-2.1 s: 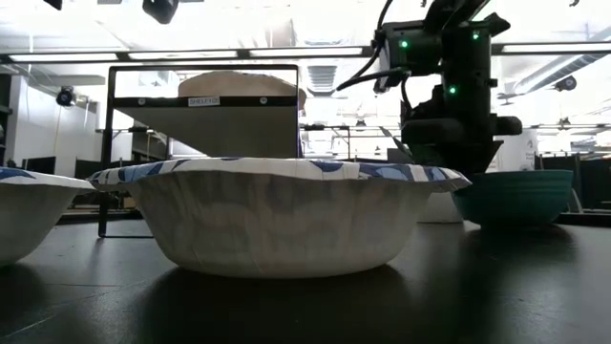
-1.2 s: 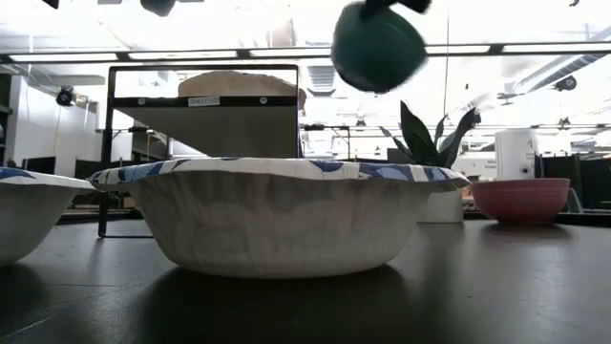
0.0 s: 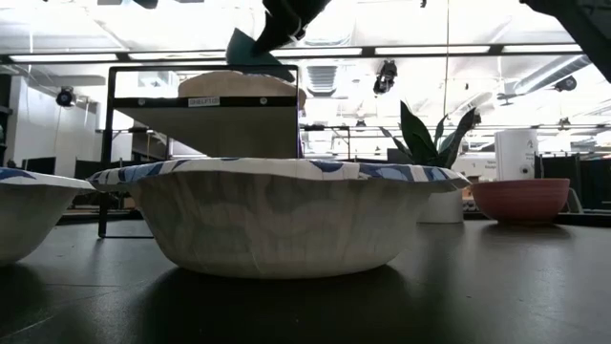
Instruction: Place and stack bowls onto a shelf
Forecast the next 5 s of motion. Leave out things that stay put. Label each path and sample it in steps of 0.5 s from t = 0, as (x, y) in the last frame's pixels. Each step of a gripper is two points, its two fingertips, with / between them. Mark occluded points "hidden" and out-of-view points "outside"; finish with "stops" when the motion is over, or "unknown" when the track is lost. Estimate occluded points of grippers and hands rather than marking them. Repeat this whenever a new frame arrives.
left gripper: outside outside outside outside outside outside (221, 0)/(218, 1) (219, 9)/(216, 12) (217, 15)/(214, 19) (215, 17)/(213, 22) (212, 15)/(209, 20)
right gripper: (251, 54)/(255, 50) (251, 55)/(256, 51) (259, 31)/(264, 33) (269, 63)/(274, 63) (276, 77)/(281, 78) (279, 78)/(283, 80) (277, 75)/(282, 76) (294, 32)/(298, 36) (332, 39)/(336, 44) (356, 64)/(361, 69) (361, 98)/(368, 101)

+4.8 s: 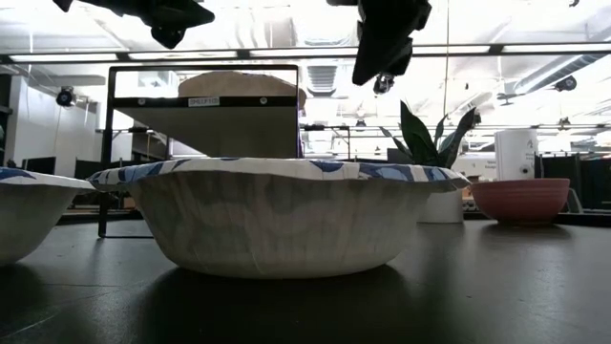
blue-patterned paper bowl: (279, 216) (279, 216) (271, 216) (273, 166) (285, 84) (298, 1) (275, 71) (264, 76) (263, 76) (250, 85) (250, 85)
left gripper: (215, 16)/(212, 21) (206, 12)/(203, 17) (200, 5)/(197, 10) outside outside outside outside outside outside outside outside
right gripper: (353, 81)/(360, 84) (361, 136)/(371, 139) (365, 183)/(376, 182) outside outside outside (324, 72)/(320, 60) (311, 80)/(306, 56) (313, 78)/(308, 55) (309, 88)/(304, 78) (334, 97)/(327, 92)

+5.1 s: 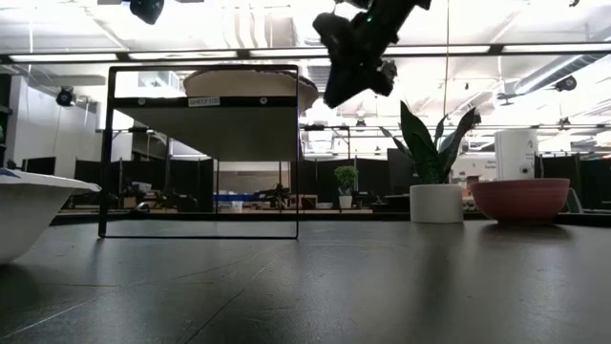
pink bowl: (520, 201) (520, 201) (520, 201) (520, 201) (519, 199) (517, 197) (516, 196) (434, 118) (346, 41) (299, 38) (272, 50)
blue-patterned paper bowl: (250, 85) (222, 82) stops
beige paper bowl: (251, 93) (223, 90) stops
right gripper: (331, 108)/(324, 100) (325, 106)/(317, 98) (408, 121)/(406, 115) (491, 137)/(495, 132) (491, 155)/(495, 150) (491, 173)/(495, 168) (491, 191)/(495, 186) (417, 93)/(424, 90) (344, 14)/(350, 14) (295, 19)/(300, 16) (265, 36)/(269, 33)

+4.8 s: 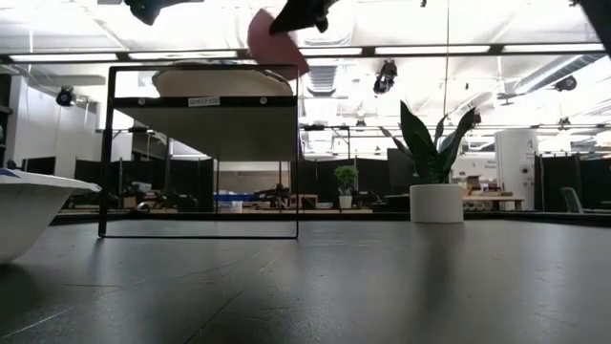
pink bowl: (277, 46) (265, 57) hidden hidden hidden hidden hidden hidden hidden hidden hidden
left gripper: outside outside outside (213, 4)/(210, 7) (238, 20)/(234, 24) (241, 54)/(239, 61) (226, 39)/(228, 60) (222, 34)/(225, 60) (259, 43)/(254, 48) (192, 22)/(184, 30) (182, 6)/(178, 9)
right gripper: (269, 32)/(274, 29) (258, 42)/(263, 39) (258, 31)/(264, 34) (258, 18)/(263, 25) (269, 5)/(273, 8) (324, 7)/(328, 9) (294, 6)/(298, 18) (288, 10)/(292, 25) (290, 14)/(293, 30) (326, 55)/(330, 67) (434, 58)/(442, 67)

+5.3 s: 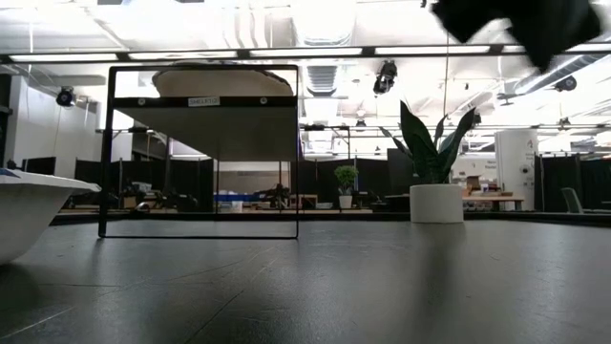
blue-patterned paper bowl: hidden hidden hidden hidden (485, 48) (342, 25) (262, 36) (242, 56) (233, 68) (225, 76) (225, 76)
right gripper: (537, 67)/(544, 73) outside outside outside outside outside (260, 11)/(264, 6) outside outside outside outside

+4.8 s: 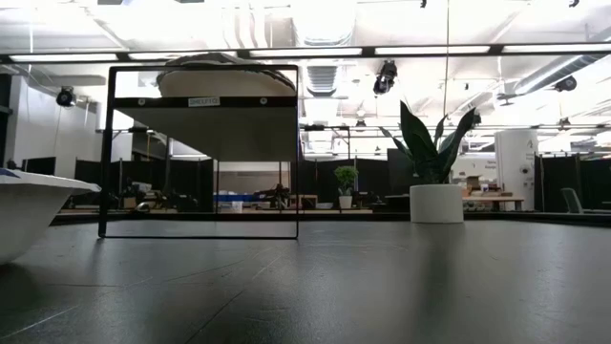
blue-patterned paper bowl: (19, 213) (19, 213) (19, 213) (21, 211) (23, 208) (53, 123) hidden (256, 4) (234, 54) (228, 72) (228, 74)
left gripper: outside outside outside outside outside outside outside outside (232, 42)/(227, 45) (233, 29)/(228, 31) outside

